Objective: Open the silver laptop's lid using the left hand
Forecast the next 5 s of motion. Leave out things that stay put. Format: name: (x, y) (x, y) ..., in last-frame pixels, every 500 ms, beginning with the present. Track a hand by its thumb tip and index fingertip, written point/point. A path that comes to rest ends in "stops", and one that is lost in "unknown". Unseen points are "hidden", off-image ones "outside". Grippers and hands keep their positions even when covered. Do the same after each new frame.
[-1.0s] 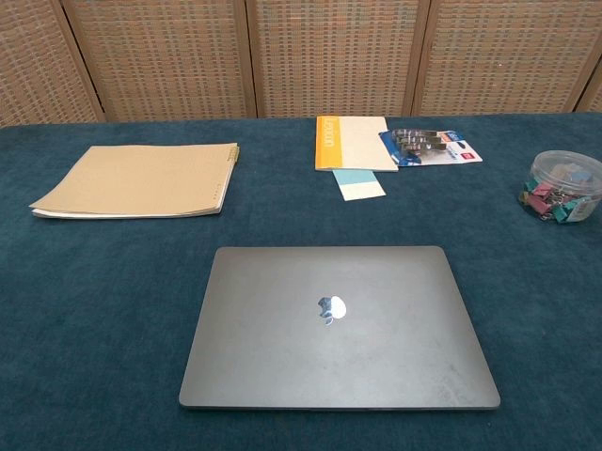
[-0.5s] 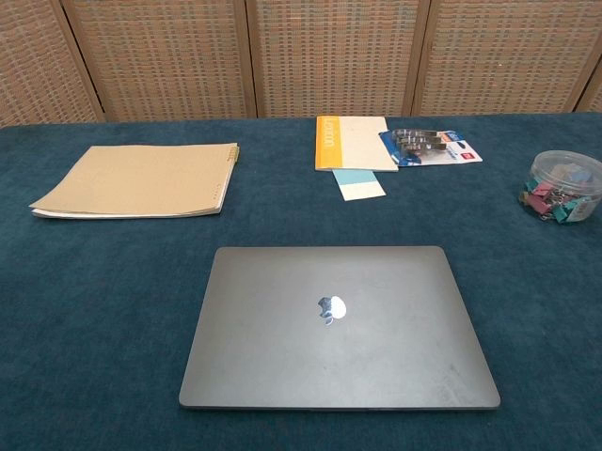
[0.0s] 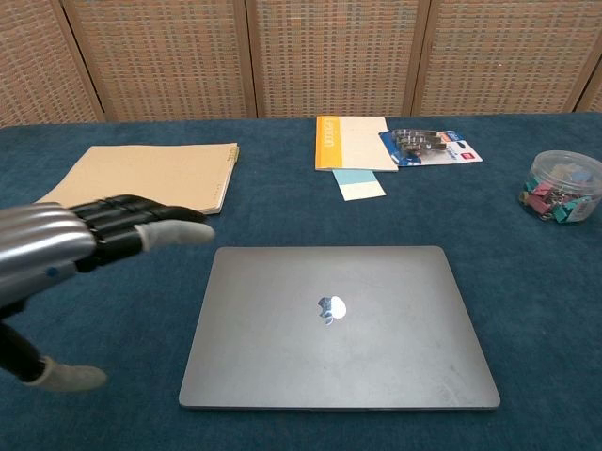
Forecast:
silver laptop: (337, 330) (337, 330) (337, 330) (337, 330) (343, 316) (355, 283) (353, 268) (350, 263) (345, 262) (342, 259) (340, 257)
left robot hand: (103, 378)/(212, 234) (266, 423)/(390, 307) (308, 432)/(432, 334) (326, 423)/(444, 330) (337, 392)/(431, 318) (355, 311)/(435, 241) (353, 259)/(415, 194) (348, 231)/(405, 169) (337, 214)/(395, 152) (333, 205)/(389, 144) (331, 201)/(387, 141)
right robot hand: outside outside outside outside outside outside outside outside (585, 294)/(501, 287) (527, 295)/(458, 299) (499, 294)/(436, 301)

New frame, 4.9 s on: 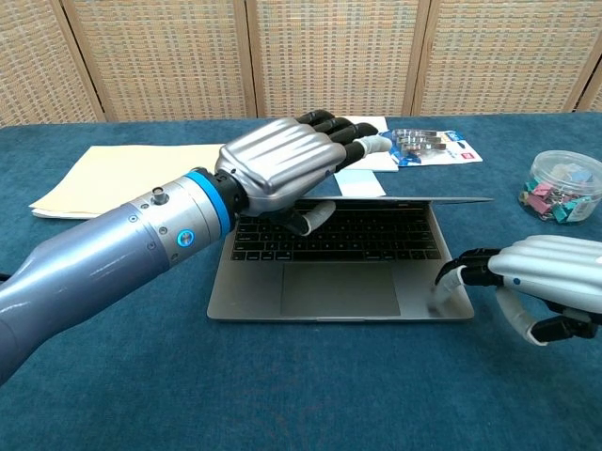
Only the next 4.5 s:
silver laptop: (340, 259) (337, 250) (337, 219) (336, 199) (335, 192) stops
left robot hand: (332, 204)/(388, 144) (325, 191)/(380, 130) (324, 137)/(376, 74) (319, 104)/(362, 47) (294, 73)/(334, 17) (281, 67)/(318, 16) (278, 71)/(314, 26) (272, 71)/(306, 20) (246, 23)/(277, 0) (26, 28)/(52, 0)
right robot hand: (501, 292)/(437, 298) (487, 302)/(430, 311) (475, 310)/(421, 322) (464, 316)/(411, 329) (459, 316)/(406, 329) (453, 314)/(401, 329) (454, 312)/(402, 327) (457, 312)/(406, 326) (471, 264)/(413, 276) outside

